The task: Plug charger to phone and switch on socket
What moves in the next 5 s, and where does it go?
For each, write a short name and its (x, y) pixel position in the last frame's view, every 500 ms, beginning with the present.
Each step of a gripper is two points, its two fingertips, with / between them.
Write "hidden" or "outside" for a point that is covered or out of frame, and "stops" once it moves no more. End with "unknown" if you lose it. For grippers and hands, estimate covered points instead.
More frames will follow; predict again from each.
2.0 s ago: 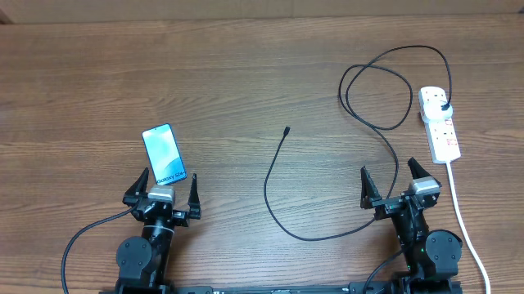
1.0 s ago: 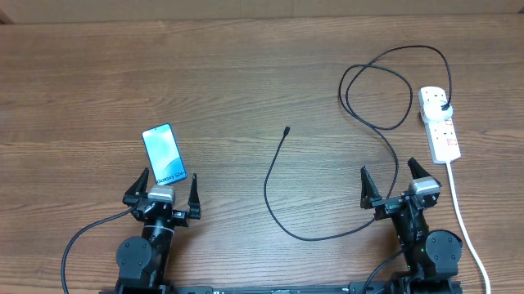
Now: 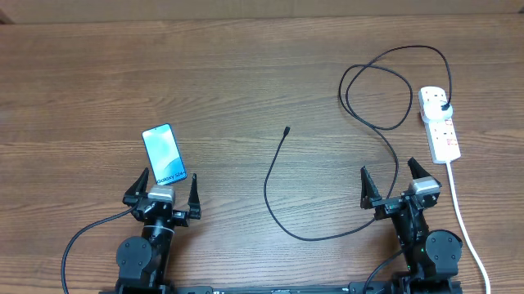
robot's left gripper: (150, 170)/(194, 175) (150, 170)/(194, 175) (150, 170)/(194, 175) (152, 169)/(196, 176) (150, 166)/(196, 174) (145, 152)/(193, 161) (155, 128)/(202, 142) (165, 126)/(209, 133) (166, 129)/(208, 125) (142, 150)/(179, 132) (142, 153)/(176, 136)

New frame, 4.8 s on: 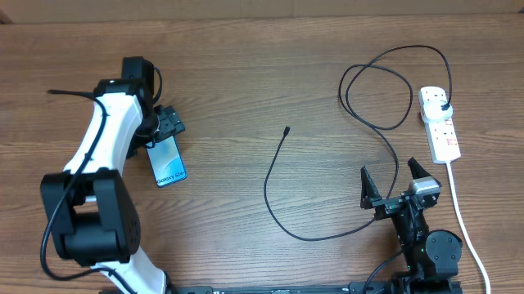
blue-screen Galaxy phone: (164, 155) (164, 155) (164, 155) (168, 156) (181, 156) (200, 156) (207, 156) stops
robot's left gripper: (138, 151)/(173, 133) (146, 158)/(179, 142) (149, 154)/(182, 139) (153, 159)/(186, 144) (168, 163)/(202, 151) (192, 156)/(227, 150) (191, 156)/(226, 159) (194, 152)/(225, 156) (196, 152)/(224, 153) (192, 157)/(227, 152) (192, 157)/(227, 154)

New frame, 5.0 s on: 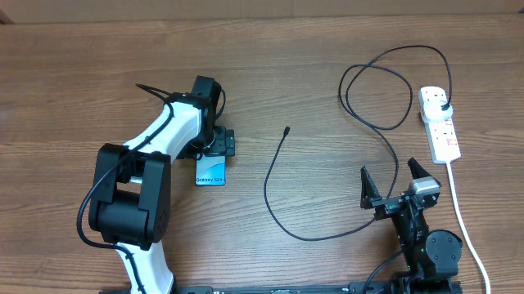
blue-screen Galaxy phone: (210, 155) (208, 155) (208, 155) (213, 157) (229, 144) (232, 147) (236, 149) (245, 145) (254, 141) (249, 132) (242, 123)
robot's left gripper: (192, 157)/(227, 154) (193, 157)/(225, 157) (195, 156)/(223, 157) (201, 156)/(228, 155) (219, 144)/(246, 137) (224, 146)/(250, 139) (228, 153)/(253, 142) (238, 159)/(261, 142) (255, 157)/(273, 132) (247, 143)/(259, 114) (240, 137)/(249, 107)

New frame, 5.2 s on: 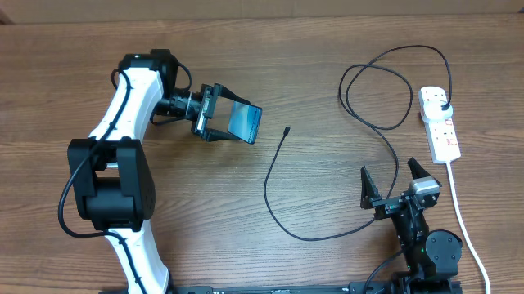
blue-screen Galaxy phone: (241, 121) (238, 119) (237, 120) (228, 125) (217, 135) (230, 136) (236, 135) (242, 135) (246, 138) stops
robot's left gripper: (239, 133)/(246, 102) (238, 132)/(244, 101) (236, 133)/(243, 102) (226, 137)/(237, 109) (211, 146)/(226, 122) (220, 146)/(235, 123) (229, 146)/(241, 121) (239, 148)/(251, 122) (245, 150)/(258, 125) stops
robot's right gripper: (366, 169)/(409, 160) (366, 169)/(409, 160) (366, 169)/(409, 160) (364, 169)/(402, 163) (356, 150)/(390, 150) (324, 122)/(341, 130) (270, 135)/(285, 144) (260, 134)/(272, 141) (259, 137)/(268, 141) (259, 140)/(265, 143) (261, 140)/(263, 141)

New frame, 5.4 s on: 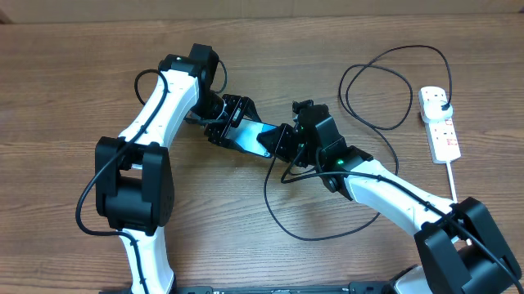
blue-screen Galaxy phone: (248, 136) (255, 130) (289, 100) (300, 32) (291, 34) (285, 34) (282, 35) (278, 40) (252, 59) (213, 87) (202, 91)
robot's left gripper: (246, 149)/(259, 123) (246, 147)/(262, 113) (265, 99)/(282, 68) (284, 58)/(292, 33) (286, 45)/(291, 21) (283, 33)/(285, 20) (283, 28)/(284, 25) (284, 27)/(284, 26) (235, 85)/(235, 85) (216, 88)/(216, 88) (199, 85)/(199, 84)
robot's right gripper: (261, 138)/(262, 139) (267, 130)/(267, 130) (297, 102)/(297, 102) (307, 40)/(307, 40) (302, 40)/(302, 40) (291, 45)/(291, 45) (291, 43)/(291, 43) (286, 39)/(287, 55) (308, 83)/(321, 100) (300, 113)/(316, 122) (285, 120)/(298, 127)

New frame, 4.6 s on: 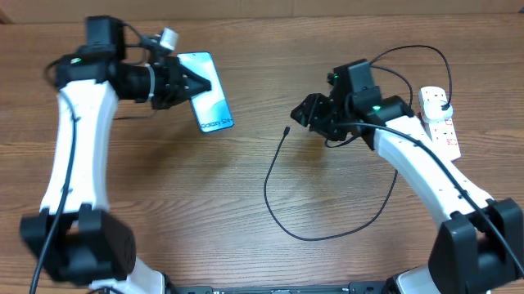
blue-screen Galaxy phone: (206, 92) (201, 91) (197, 89) (193, 87) (193, 87) (193, 87) (194, 87) (195, 87) (196, 87) (201, 77) (205, 67)
robot's left gripper: (208, 85)/(209, 85) (197, 84)/(197, 83) (193, 81)/(193, 80) (193, 81)/(193, 80) (193, 81)/(193, 80) (193, 81)/(193, 80) (193, 81)/(193, 80) (194, 81)/(194, 81) (195, 81)/(195, 81) (201, 74)/(201, 73) (210, 59)/(210, 59)
robot's right gripper: (295, 116)/(312, 124) (286, 124)/(298, 130) (282, 135)/(294, 141) (282, 135)/(294, 141) (281, 133)/(293, 139) (282, 134)/(293, 140) (283, 135)/(292, 139) (280, 135)/(288, 139) (283, 138)/(283, 138) (270, 127)/(270, 127) (261, 130)/(261, 130)

